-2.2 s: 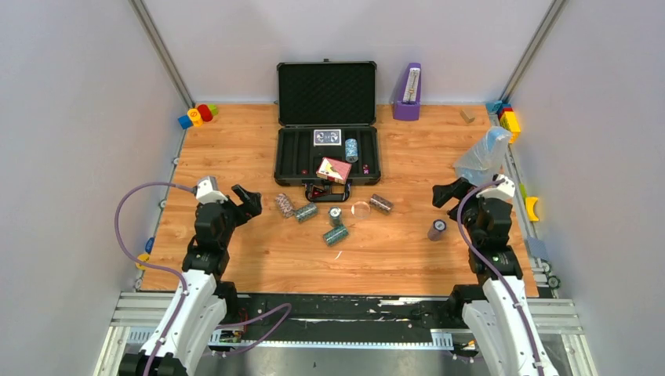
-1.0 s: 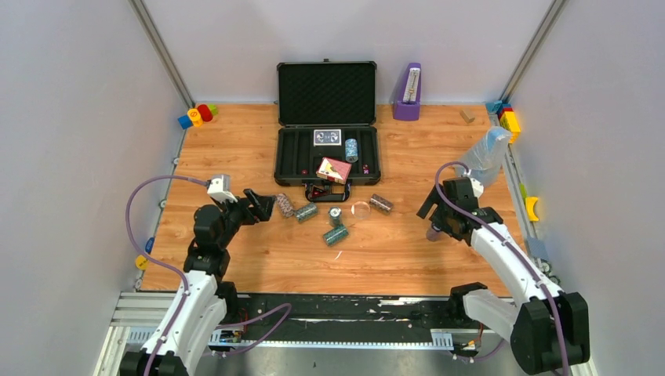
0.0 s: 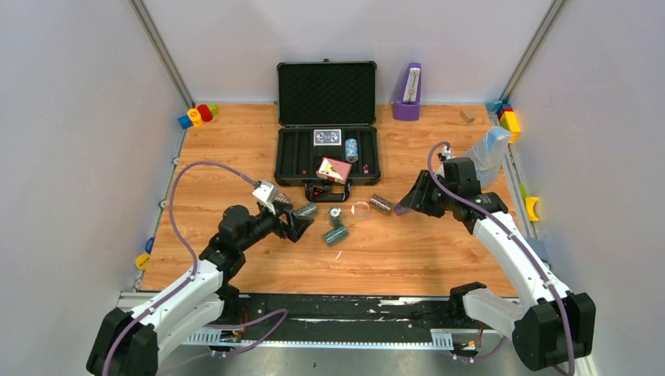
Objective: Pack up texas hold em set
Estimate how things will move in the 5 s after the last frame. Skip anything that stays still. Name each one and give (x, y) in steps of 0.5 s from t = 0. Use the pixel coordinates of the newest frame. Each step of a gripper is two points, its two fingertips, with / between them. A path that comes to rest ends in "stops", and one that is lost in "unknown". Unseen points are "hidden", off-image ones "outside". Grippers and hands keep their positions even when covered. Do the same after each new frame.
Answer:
purple chip stack: (404, 207) (378, 211) (359, 219) (350, 222) (344, 220) (340, 216) (339, 214) hidden (286, 156) (288, 147) (288, 143)
robot's left gripper: (292, 205)/(312, 218) (325, 204)/(337, 230) (335, 205)/(345, 236) (345, 206)/(352, 237) (345, 211)/(352, 237) (348, 215)/(351, 224) (322, 193)/(331, 200) (294, 172)/(305, 173) (281, 151)/(292, 151) (282, 141)/(292, 140) (279, 139)/(299, 138)
robot's right gripper: (402, 202)/(413, 206) (372, 203)/(379, 203) (362, 217)/(367, 213) (349, 223)/(355, 218) (345, 219)/(352, 214) (343, 216)/(353, 209) (369, 198)/(394, 195) (383, 205)/(410, 209) stops

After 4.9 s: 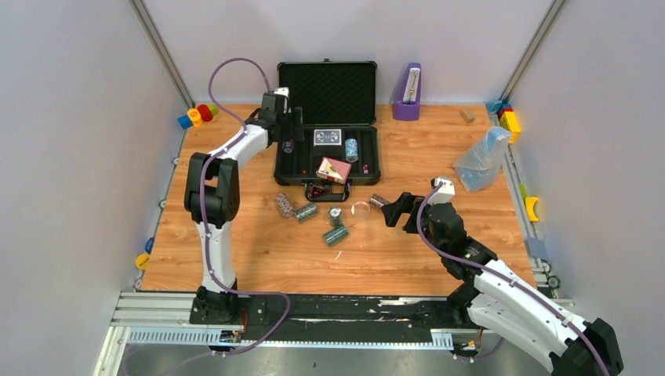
dark grey-green chip stack: (336, 217) (336, 217) (336, 217) (336, 217) (336, 217) (336, 217) (336, 217) hidden hidden (341, 211) (350, 219)
robot's left gripper: (279, 137)/(300, 135) (285, 150)/(285, 150) (287, 151)/(287, 151) (285, 155)/(286, 155) (266, 173)/(291, 174) (263, 191)/(287, 194) (266, 202)/(289, 208) (267, 200)/(289, 207) (266, 199)/(289, 207) (268, 201)/(290, 208) (282, 198)/(302, 208)
robot's right gripper: (383, 207)/(410, 210) (383, 207)/(410, 209) (384, 207)/(411, 210) (384, 208)/(411, 211) (386, 215)/(413, 217) (381, 219)/(409, 219) (342, 221)/(365, 211) (324, 220)/(343, 208) (330, 215)/(340, 209) (337, 204)/(348, 199) (349, 212)/(359, 207)

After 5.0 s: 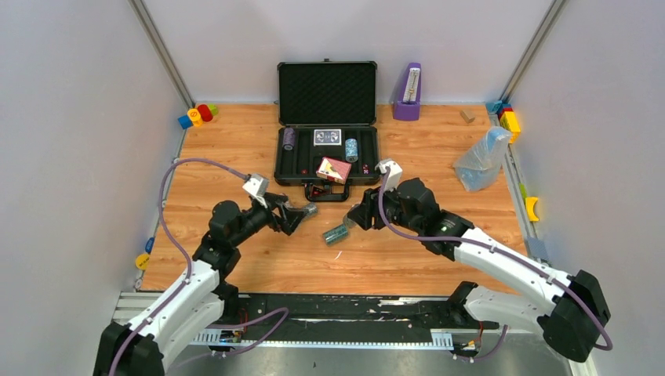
dark grey-green chip stack: (351, 219) (355, 222) (352, 223) (346, 223) (340, 222) (334, 212) (325, 201) hidden hidden (288, 160) (287, 160)
robot's left gripper: (288, 197)/(308, 210) (313, 194)/(329, 218) (331, 207)/(339, 236) (338, 213)/(344, 242) (340, 217)/(344, 236) (338, 215)/(342, 225) (314, 195)/(323, 201) (284, 179)/(295, 181) (282, 167)/(292, 168) (287, 156)/(296, 156) (284, 157)/(294, 158)
robot's right gripper: (350, 213)/(360, 208) (353, 217)/(362, 212) (349, 224)/(357, 218) (341, 221)/(349, 216) (337, 219)/(345, 215) (343, 207)/(359, 199) (371, 204)/(392, 200) (373, 211)/(395, 207) (372, 212)/(394, 208) stops

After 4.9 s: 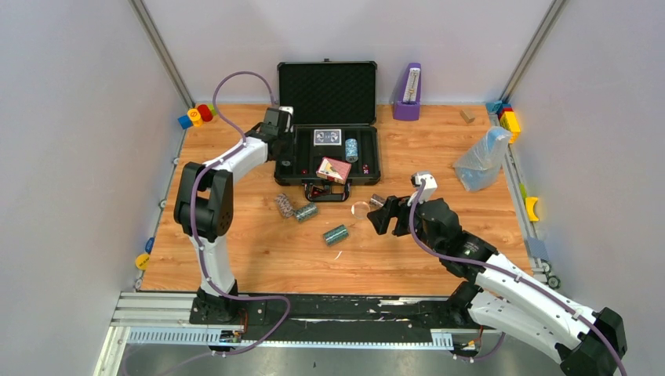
robot's left gripper: (284, 157)/(294, 158) (282, 157)/(292, 157) (274, 156)/(297, 156) (242, 157)/(271, 153) (264, 170)/(276, 161) (275, 172)/(282, 162) (279, 163)/(283, 157) (282, 161)/(285, 157) (278, 159)/(286, 151) (294, 183)/(318, 186) (323, 209)/(341, 228)

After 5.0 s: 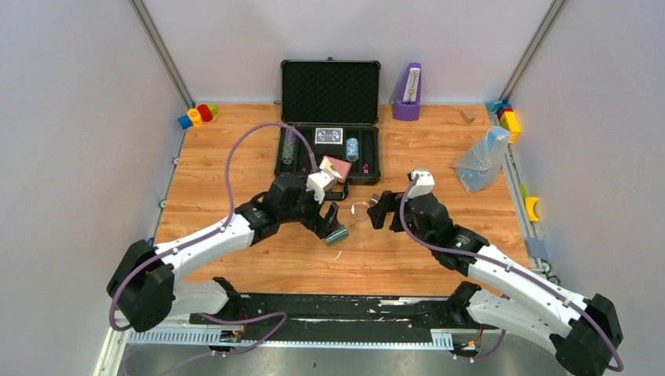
green chip stack: (336, 236) (336, 236) (335, 236) (334, 236) (334, 236) (334, 236) hidden hidden hidden (306, 149) (306, 144)
robot's left gripper: (322, 208)/(340, 226) (335, 218)/(348, 237) (332, 227)/(343, 241) (335, 219)/(336, 220) (327, 203)/(334, 208) (333, 224)/(348, 241) (334, 233)/(341, 242) (324, 208)/(334, 215) (302, 161)/(314, 163) (303, 143)/(314, 143) (302, 135)/(312, 134)
robot's right gripper: (369, 210)/(395, 208) (378, 211)/(403, 210) (380, 219)/(404, 218) (379, 220)/(402, 219) stops

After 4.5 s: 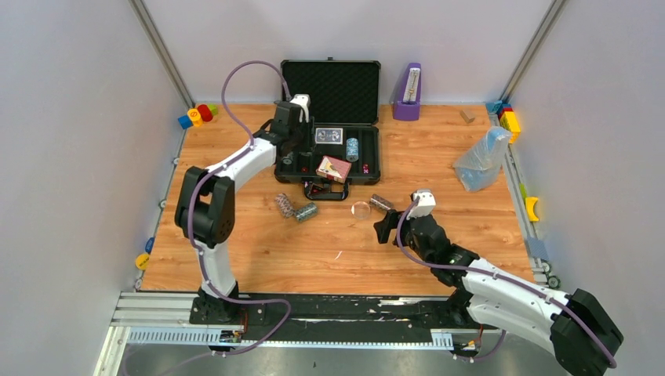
robot's left gripper: (303, 142)/(314, 143) (302, 135)/(312, 134) (297, 131)/(315, 129) (303, 137)/(303, 137) (306, 146)/(306, 146) (306, 147)/(306, 147) (291, 152)/(313, 155) (287, 181)/(312, 191) (308, 199)/(326, 214) (304, 201)/(324, 216) (300, 202)/(320, 215)

